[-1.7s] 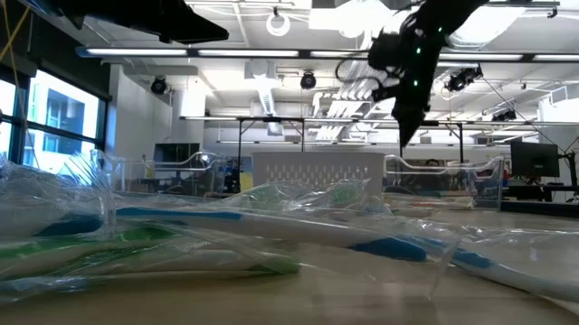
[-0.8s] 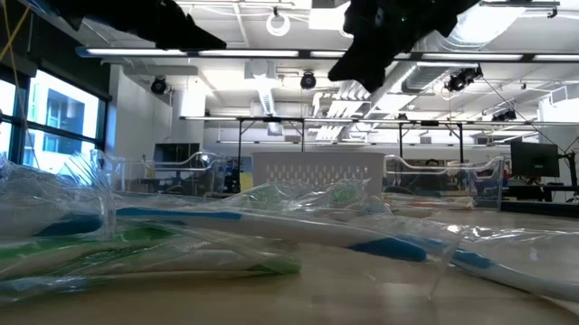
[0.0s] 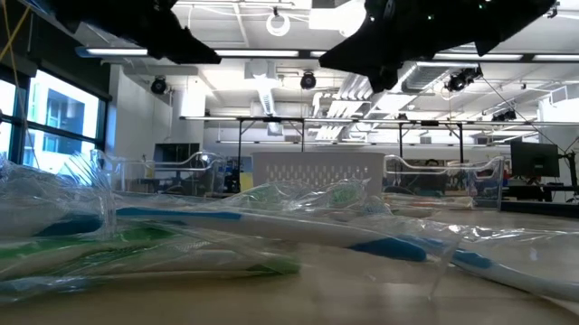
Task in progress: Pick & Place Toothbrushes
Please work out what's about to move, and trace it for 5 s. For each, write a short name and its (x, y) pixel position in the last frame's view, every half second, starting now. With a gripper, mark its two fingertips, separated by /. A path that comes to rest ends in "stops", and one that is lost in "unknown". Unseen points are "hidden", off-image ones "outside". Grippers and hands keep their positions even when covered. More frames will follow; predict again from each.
robot's left gripper: (220, 60)/(216, 55) (219, 62)/(213, 55) (219, 62)/(213, 55) (217, 65)/(211, 59) (217, 65)/(211, 58) (188, 86)/(179, 68) (122, 144)/(121, 132) (123, 145)/(123, 134) (108, 174)/(111, 168) (97, 201)/(101, 200) (106, 207)/(111, 207)
robot's right gripper: (324, 61)/(324, 61) (345, 68)/(345, 68) (351, 33)/(350, 33) (388, 22)/(388, 22) (388, 24)/(388, 24) (389, 29)/(389, 29) (389, 31)/(389, 31) (390, 31)/(389, 31) (387, 38)/(387, 38) (382, 53)/(382, 53) (382, 53)/(382, 53)

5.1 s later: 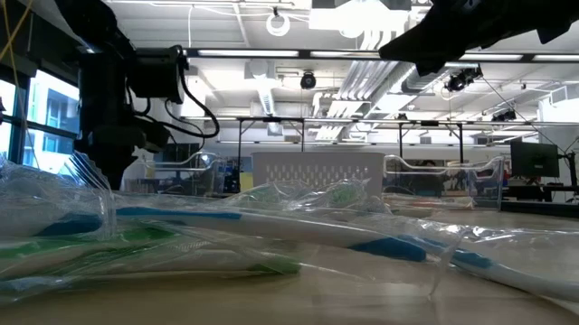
green and white wrapped toothbrush: hidden hidden hidden hidden hidden hidden hidden (175, 139) (232, 87) (289, 35) (310, 15)
robot's left gripper: (103, 209)/(109, 210) (104, 210)/(109, 210) (104, 210)/(110, 210) (104, 210)/(110, 210) (107, 210)/(111, 210) (108, 210)/(108, 210) (126, 200)/(127, 200) (222, 114)/(222, 114) (285, 14)/(285, 13) outside outside
robot's right gripper: (382, 53)/(382, 53) (382, 53)/(382, 53) (382, 53)/(382, 53) (382, 53)/(382, 53) (382, 53)/(382, 53) (382, 53)/(382, 53) (382, 53)/(382, 54) (383, 54)/(382, 54) (381, 48)/(381, 48) (374, 29)/(374, 29) (370, 1)/(370, 2)

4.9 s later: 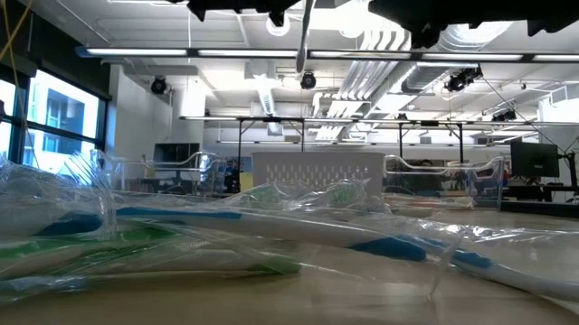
green and white wrapped toothbrush: (308, 15) (314, 15) (318, 15) (318, 18) (318, 19) (318, 20) (318, 20) (318, 20) (318, 20) (318, 20) (320, 30)
robot's left gripper: outside outside outside outside outside outside outside outside (327, 5)/outside (326, 13)/(322, 5) outside
robot's right gripper: (371, 7)/(371, 7) (358, 3)/(358, 10) (333, 2)/(336, 11) (317, 11)/(319, 15) (318, 13)/(318, 14) (318, 12)/(318, 13) (318, 12)/(318, 13) (318, 13)/(318, 14) (318, 14)/(318, 14) (318, 14)/(318, 15) (319, 26)/(319, 27)

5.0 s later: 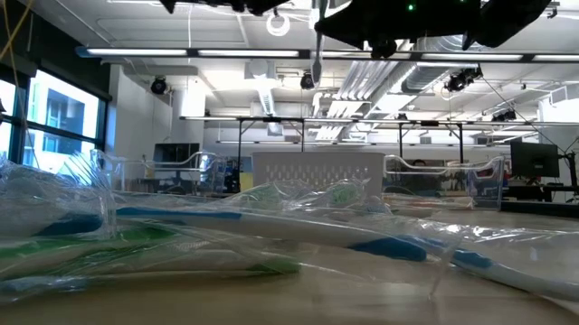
green and white wrapped toothbrush: (320, 30) (316, 58) (311, 107) (317, 130) hidden hidden hidden hidden hidden hidden hidden
robot's left gripper: outside outside outside outside outside outside (247, 1)/outside (248, 7)/(242, 1) (242, 31)/(234, 27) outside outside
robot's right gripper: (319, 26)/(319, 27) (316, 63)/(316, 63) (311, 113)/(312, 113) (321, 135)/(322, 136) (328, 141)/(328, 142) (321, 134)/(324, 138) (320, 78)/(322, 85) (327, 41)/(327, 42) (344, 30)/(344, 30) outside outside

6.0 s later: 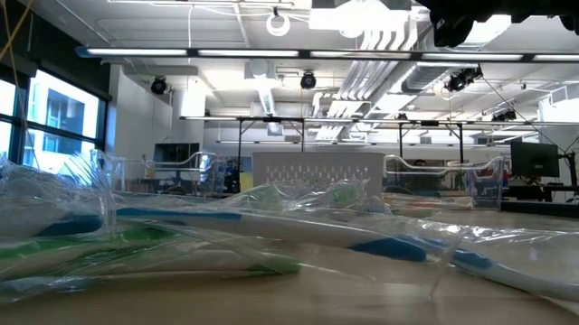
robot's left gripper: outside outside outside outside outside (104, 122)/(95, 108) (83, 164)/(78, 159) (68, 185)/(67, 185) (75, 189)/(75, 189) (74, 211)/(79, 209) (66, 217)/(71, 217)

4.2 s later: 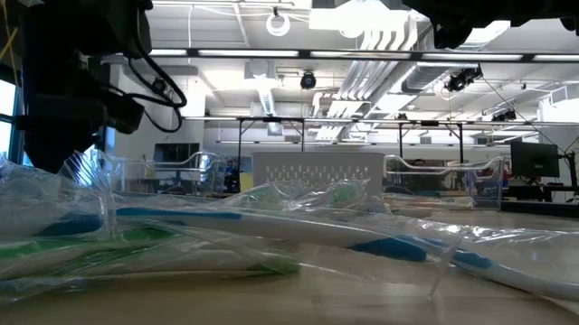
orange and white wrapped toothbrush: hidden hidden hidden hidden hidden hidden hidden hidden (142, 165) (182, 79) (211, 49)
robot's left gripper: (63, 202)/(67, 203) (68, 215)/(75, 215) (65, 217)/(68, 218) (64, 218)/(64, 218) (48, 220)/(48, 220) (40, 220)/(40, 220) (56, 219)/(56, 219) (72, 217)/(72, 217) (113, 179)/(113, 179) (168, 96)/(168, 96) (203, 66)/(203, 66)
robot's right gripper: outside outside outside outside (406, 8)/(406, 8) (406, 10)/(406, 10) (406, 10)/(406, 10) (407, 13)/(406, 13) (407, 14)/(407, 14) (405, 10)/(405, 11) (383, 10)/(383, 10)

